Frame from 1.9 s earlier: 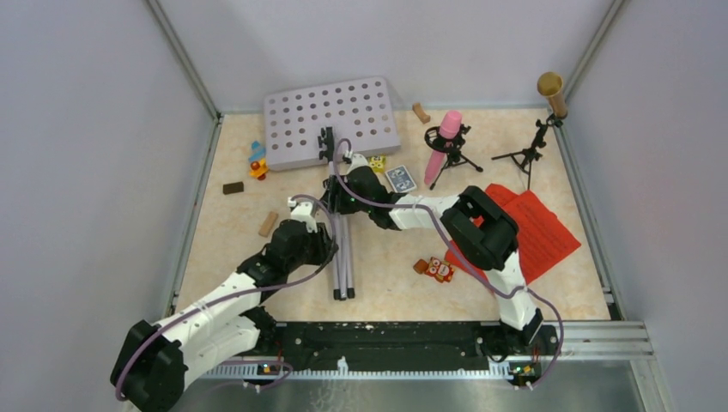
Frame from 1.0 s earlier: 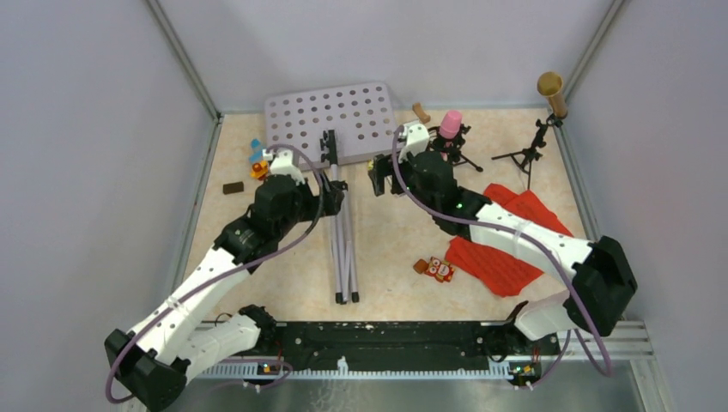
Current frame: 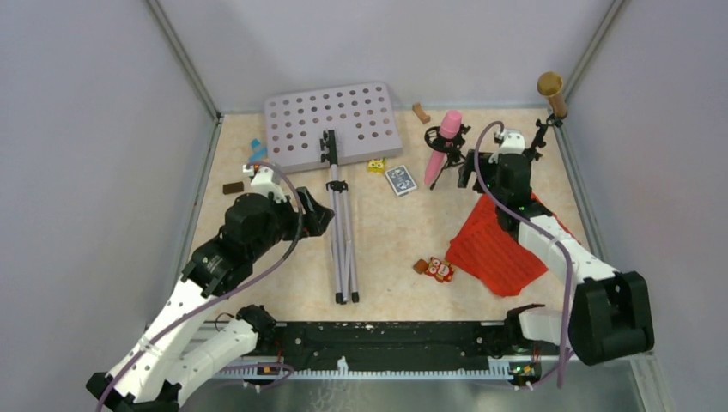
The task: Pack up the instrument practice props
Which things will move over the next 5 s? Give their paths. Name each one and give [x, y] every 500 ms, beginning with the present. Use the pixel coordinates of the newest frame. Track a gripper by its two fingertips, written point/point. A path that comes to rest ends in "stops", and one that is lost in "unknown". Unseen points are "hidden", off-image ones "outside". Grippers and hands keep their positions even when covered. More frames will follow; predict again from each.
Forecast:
pink microphone: [442, 147] [442, 146] [443, 144] [440, 159] [398, 180] [369, 206] [354, 207] [352, 210] [342, 177] [326, 119] [346, 162]
black tripod with ring shock mount: [453, 153] [452, 151] [455, 148] [452, 163] [411, 185] [383, 210] [372, 209] [370, 211] [374, 220] [386, 232] [457, 213]
robot's left gripper: [301, 215]/[331, 212] [300, 207]/[330, 211] [306, 202]/[336, 209] [317, 194]/[345, 208] [321, 167]/[345, 189] [329, 165]/[352, 185] [342, 178]/[360, 195] [348, 183]/[359, 193] [352, 177]/[363, 187] [311, 75]/[327, 89] [341, 132]/[356, 138]
robot's right gripper: [460, 169]/[490, 171] [456, 145]/[480, 145] [446, 129]/[457, 124] [443, 140]/[447, 138] [406, 151]/[413, 147] [385, 179]/[392, 175] [374, 178]/[381, 174] [370, 180]/[377, 176] [374, 193]/[381, 189] [388, 206]/[395, 202] [462, 180]/[470, 179]

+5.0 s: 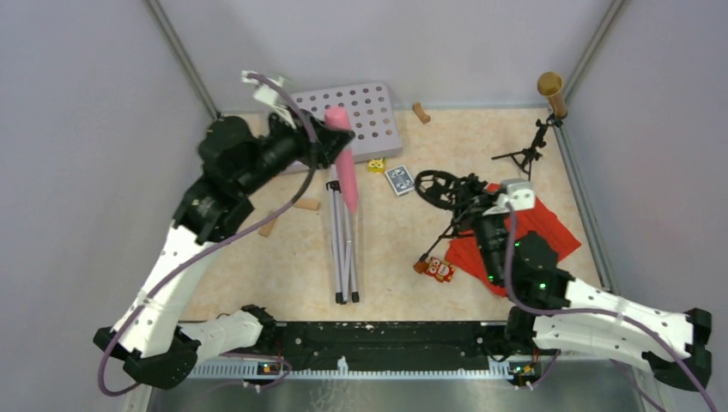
pink microphone: [344, 158] [390, 227] [383, 248] [383, 248] [393, 250] [399, 253] [408, 256] stops
black tripod with ring shock mount: [455, 213] [484, 216] [479, 222] [468, 228] [445, 225] [408, 220] [384, 218] [373, 219] [338, 217] [286, 209] [273, 201]
robot's left gripper: [337, 126]/[353, 132] [387, 198]/[401, 200] [383, 218]/[397, 217] [375, 215]/[400, 215] [375, 199]/[397, 212] [385, 198]/[397, 226] [386, 203]/[396, 224] [389, 213]/[390, 214] [335, 208]/[339, 210] [280, 203]/[284, 202] [259, 203]/[262, 201]
robot's right gripper: [458, 181]/[466, 180] [490, 190]/[498, 190] [484, 197]/[492, 197] [468, 201]/[476, 200] [443, 199]/[451, 197] [392, 193]/[399, 191] [368, 189]/[374, 186] [364, 195]/[370, 192] [374, 218]/[395, 196] [386, 233]/[407, 211] [388, 240]/[410, 217]

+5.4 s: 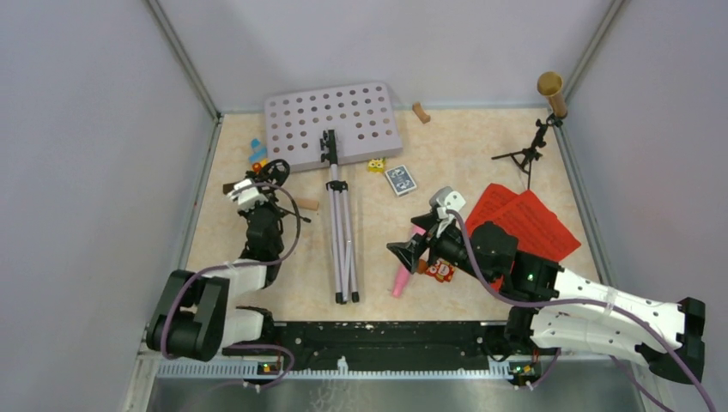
black tripod with ring shock mount: [272, 195] [279, 184] [281, 182] [279, 181] [280, 183] [276, 186] [276, 185] [273, 180] [273, 182] [277, 190] [276, 207]
robot's left gripper: [262, 195]/[265, 194] [260, 185]/[280, 177] [259, 182]/[280, 175] [246, 181]/[267, 174] [237, 190]/[268, 181] [237, 203]/[266, 189] [240, 204]/[268, 191] [229, 191]/[256, 178] [235, 199]/[262, 184] [248, 216]/[275, 203] [243, 232]/[272, 217]
robot's right gripper: [388, 243]/[411, 219] [390, 242]/[414, 219] [392, 243]/[416, 221] [394, 243]/[418, 222] [394, 245]/[418, 223] [393, 247]/[416, 225] [395, 249]/[418, 226] [397, 251]/[419, 228] stops

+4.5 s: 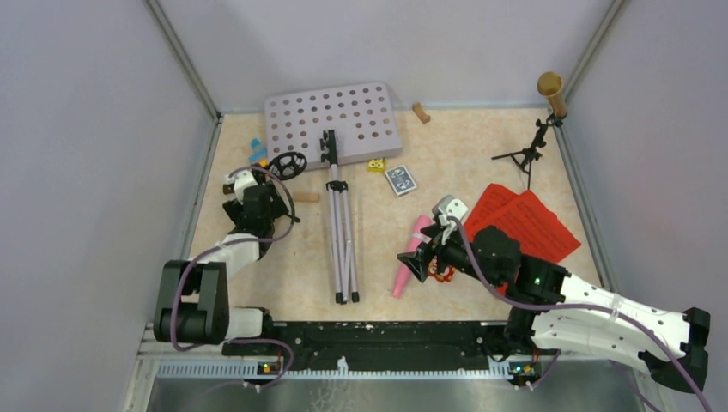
black tripod with ring shock mount: [278, 190] [276, 207] [277, 226] [279, 234] [280, 234] [278, 226] [272, 203] [272, 191] [277, 189] [276, 179] [281, 179]
robot's left gripper: [248, 217]/[275, 203] [243, 232]/[271, 217] [242, 230]/[271, 216] [249, 231]/[278, 219] [251, 230]/[280, 219] [250, 232]/[278, 220] [266, 233]/[293, 223] [265, 215]/[294, 209] [245, 198]/[276, 195] [234, 198]/[267, 193] [233, 200]/[266, 194]
robot's right gripper: [399, 253]/[421, 230] [398, 255]/[419, 231] [396, 256]/[417, 232] [330, 215]/[353, 206] [285, 220]/[309, 227] [269, 213]/[278, 217] [257, 165]/[265, 171] [270, 153]/[277, 160] [273, 148]/[276, 155] [271, 138]/[273, 145] [281, 147]/[295, 159]

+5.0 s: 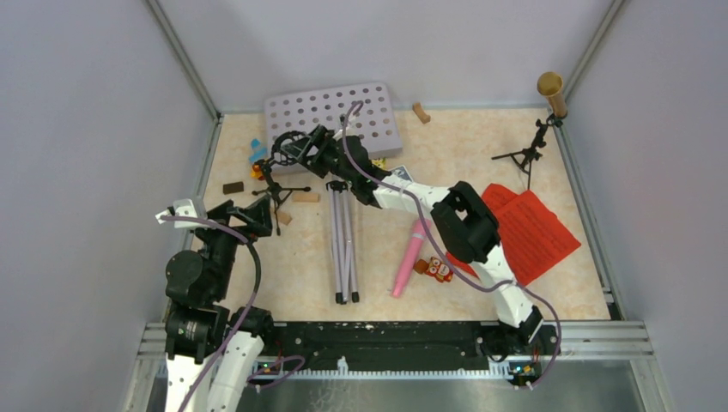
gold microphone: [553, 94] [553, 94] [553, 94] [553, 94] [554, 92] [558, 84] [539, 80] [448, 111] [384, 137] [358, 143] [343, 154]
black tripod with microphone clip: [530, 151] [530, 151] [530, 151] [530, 151] [531, 149] [533, 142] [499, 142] [407, 190] [377, 230] [366, 239] [366, 243]
robot's left gripper: [233, 200]/[266, 194] [229, 203]/[263, 195] [249, 192]/[283, 191] [274, 188]/[305, 196] [283, 182]/[314, 191] [287, 185]/[317, 195] [289, 177]/[319, 192] [300, 154]/[327, 181] [328, 150]/[351, 185] [349, 147]/[369, 185] [367, 158]/[373, 170]
robot's right gripper: [283, 149]/[298, 160] [321, 144]/[347, 144] [456, 147]/[485, 152] [530, 134]/[557, 146] [534, 126]/[551, 131] [541, 121]/[548, 123] [507, 86]/[515, 87] [390, 169]/[396, 165] [357, 209]/[363, 205] [346, 219]/[352, 214] [344, 225]/[350, 220]

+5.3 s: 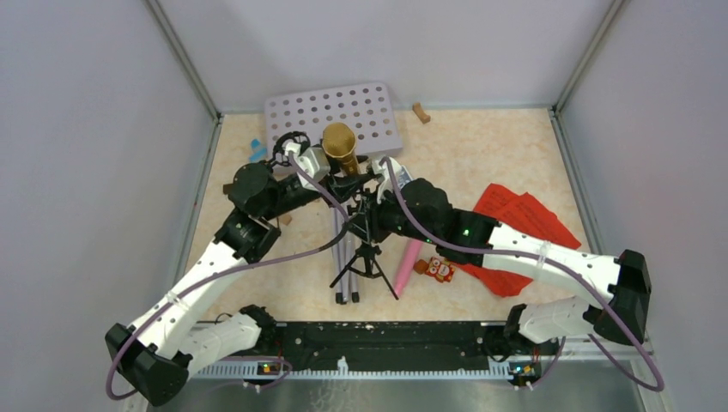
gold microphone: [342, 154] [342, 138] [321, 133] [273, 154] [181, 177] [79, 194] [140, 181] [195, 175] [280, 179] [336, 194] [338, 201]
black tripod with microphone clip: [365, 240] [356, 230] [373, 213] [392, 189] [356, 199] [291, 229] [297, 220] [303, 211] stops
robot's left gripper: [368, 159]/[375, 173] [363, 146]/[371, 159] [361, 136]/[369, 153] [322, 140]/[331, 158] [246, 164]/[260, 173] [165, 164]/[181, 170] [203, 168]/[218, 175] [240, 175]/[254, 182] [324, 194]/[332, 205] [362, 221]/[364, 233] [363, 228]/[364, 240]
robot's right gripper: [346, 222]/[351, 218] [338, 212]/[343, 209] [365, 193]/[372, 192] [387, 172]/[393, 170] [342, 184]/[349, 178] [275, 223]/[280, 216] [285, 199]/[291, 194] [299, 221]/[320, 197] [370, 196]/[392, 165] [342, 218]/[358, 185] [330, 209]/[342, 187]

